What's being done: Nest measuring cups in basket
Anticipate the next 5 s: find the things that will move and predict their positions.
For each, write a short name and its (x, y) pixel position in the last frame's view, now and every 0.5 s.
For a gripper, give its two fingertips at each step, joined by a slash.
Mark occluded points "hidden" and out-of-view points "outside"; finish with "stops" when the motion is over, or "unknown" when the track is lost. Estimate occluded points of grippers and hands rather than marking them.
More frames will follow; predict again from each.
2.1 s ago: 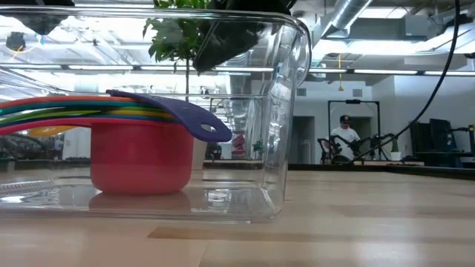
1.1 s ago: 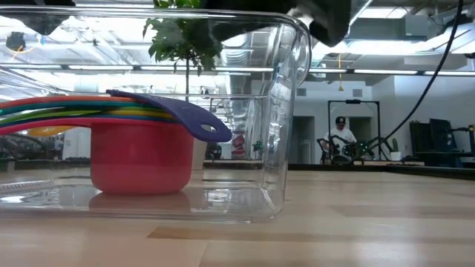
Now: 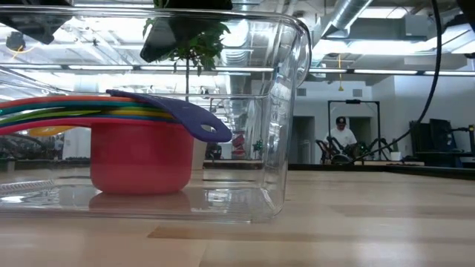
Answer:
small purple measuring cup: (169, 113) (169, 113) (169, 113) (169, 113) (171, 113) (173, 113) (175, 110) (172, 107) (168, 106) (171, 97) (168, 50)
robot's left gripper: (49, 41)/(49, 41) (49, 42)/(49, 42) (27, 58)/(27, 58) (22, 51)/(22, 51) (22, 51)/(22, 51) (22, 51)/(22, 51) (22, 51)/(22, 51) (23, 51)/(23, 51) (23, 53)/(23, 53) (24, 59)/(24, 59) (32, 85)/(32, 85)
robot's right gripper: (149, 58)/(147, 59) (157, 64)/(154, 70) (145, 59)/(148, 67) (144, 68)/(150, 76) (149, 95)/(156, 102) (146, 92)/(151, 98) (148, 94)/(150, 97) (149, 96)/(149, 96) (152, 92)/(152, 93) (150, 63)/(150, 63) (160, 26)/(160, 26)

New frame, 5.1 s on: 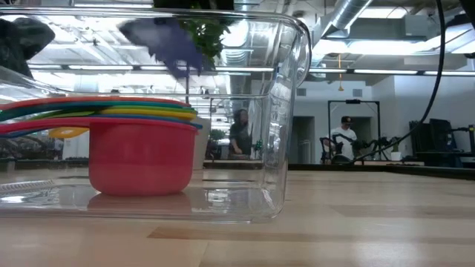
small purple measuring cup: (167, 43) (128, 14) (113, 33) (70, 95) (39, 92) (19, 90) stops
robot's left gripper: (32, 85)/(32, 85) (40, 80)/(40, 80) (35, 83)/(35, 83) (33, 83)/(33, 83) (25, 92)/(25, 92) (22, 92)/(22, 92) (7, 74)/(7, 74) outside outside outside outside
robot's right gripper: (159, 19)/(159, 19) (145, 1)/(146, 1) outside (127, 30)/(128, 31) outside (96, 48)/(100, 47) (95, 52)/(96, 51) (88, 56)/(88, 54) outside (36, 30)/(36, 30) (49, 69)/(50, 68)

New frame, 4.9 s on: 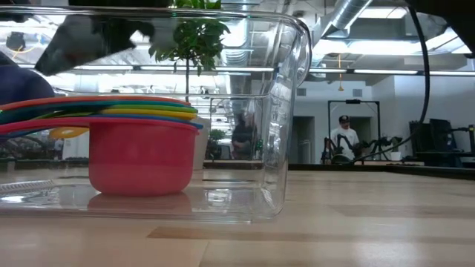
small purple measuring cup: (19, 90) (19, 90) (22, 90) (17, 86) (16, 79) (25, 66) (18, 80) (25, 73) (26, 77) (33, 102) (61, 136)
stack of colorful measuring cups: (119, 141) (119, 141) (122, 141) (119, 141) (130, 142) (184, 145) stops
clear plastic bin: (145, 113) (145, 113) (149, 113) (141, 118) (135, 122) (134, 125) (129, 125) stops
robot's right gripper: (46, 71)/(47, 70) (60, 80)/(62, 78) (56, 78)/(58, 77) (37, 71)/(40, 71) (19, 47)/(23, 47) (17, 43)/(22, 43) (27, 56)/(31, 55) (13, 40)/(18, 40) (12, 39)/(17, 39) stops

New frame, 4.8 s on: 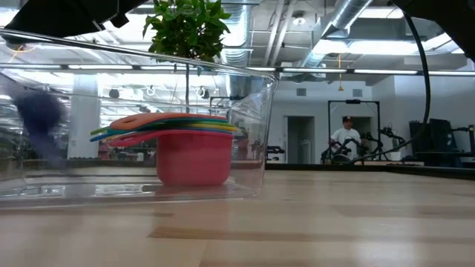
small purple measuring cup: (39, 120) (95, 161) (117, 177) (117, 177) (117, 177) (117, 177) (117, 177) (117, 177) (115, 178) (102, 179) (81, 181)
stack of colorful measuring cups: (180, 145) (180, 145) (180, 145) (180, 145) (180, 145) (180, 145) (180, 145) (180, 145) (179, 144) (173, 144) (160, 142)
clear plastic bin: (130, 125) (130, 125) (130, 125) (130, 125) (130, 125) (130, 125) (130, 125) (130, 125) (130, 124) (128, 122) (123, 117)
robot's left gripper: outside outside outside (85, 28)/(80, 21) (106, 79)/(115, 73) (88, 65)/(88, 61) (90, 57)/(92, 51) stops
robot's right gripper: (10, 36)/(16, 36) (47, 48)/(52, 47) (215, 101)/(215, 99) (251, 42)/(252, 40) (256, 22)/(256, 25) (213, 86)/(215, 88) (211, 105)/(212, 106) (208, 102)/(209, 103) (205, 104)/(207, 105) (210, 115)/(211, 115) (210, 108)/(213, 110)

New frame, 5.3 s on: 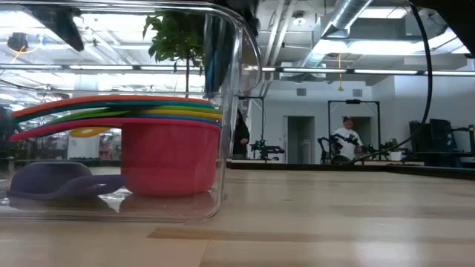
small purple measuring cup: (61, 182) (61, 182) (61, 182) (61, 182) (61, 182) (62, 182) (68, 181) (76, 180) (81, 179) (88, 178) (95, 178)
stack of colorful measuring cups: (145, 139) (145, 139) (145, 139) (145, 139) (145, 139) (148, 140) (153, 141) (157, 142) (156, 142) (160, 135) (163, 131)
clear plastic bin: (117, 111) (117, 111) (117, 111) (117, 111) (117, 111) (118, 112) (120, 113) (121, 115) (123, 116) (125, 117) (128, 117)
robot's left gripper: (82, 49)/(76, 43) (72, 22)/(54, 5) (61, 47)/(26, 37) (61, 54)/(27, 45) (52, 68)/(22, 64) (55, 67)/(25, 63) (57, 67)/(27, 63) (68, 64)/(42, 61) (71, 62)/(46, 60) (73, 62)/(48, 60) (75, 62)/(52, 61)
robot's right gripper: (212, 99)/(215, 101) (159, 29)/(162, 36) outside outside (145, 29)/(165, 61) (163, 84)/(179, 106) (171, 131)/(187, 140) (172, 134)/(182, 139) (163, 132)/(165, 133) (168, 112)/(169, 113) (169, 96)/(170, 97)

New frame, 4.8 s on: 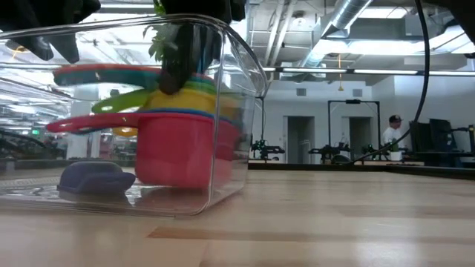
small purple measuring cup: (95, 178) (95, 178) (97, 178) (98, 178) (97, 178) (96, 178) (115, 177) (115, 177) (113, 176) (111, 175) (133, 175)
stack of colorful measuring cups: (166, 124) (159, 141) (163, 141) (166, 142) (168, 142) (169, 142) (184, 140) (174, 140) (167, 143) (160, 146) (177, 147)
clear plastic bin: (128, 117) (128, 117) (131, 117) (131, 118) (130, 118) (129, 119) (135, 123) (135, 123) (131, 124) (126, 126) (139, 127)
robot's left gripper: (76, 62)/(52, 60) (74, 64)/(50, 63) (73, 65)/(49, 65) (83, 50)/(63, 48) (91, 39)/(75, 36) (92, 38)/(77, 36) (92, 39)/(76, 37) (91, 41)/(75, 39) (88, 44)/(73, 43) (88, 44)/(73, 43) (78, 52)/(69, 51)
robot's right gripper: (168, 90)/(169, 91) (157, 90)/(173, 104) (174, 128)/(194, 140) (181, 150)/(195, 155) (185, 153)/(186, 153) (182, 135)/(183, 135) (184, 119)/(185, 119) (171, 115)/(176, 118) (141, 132)/(173, 146) (146, 158)/(178, 163) (160, 162)/(198, 166)

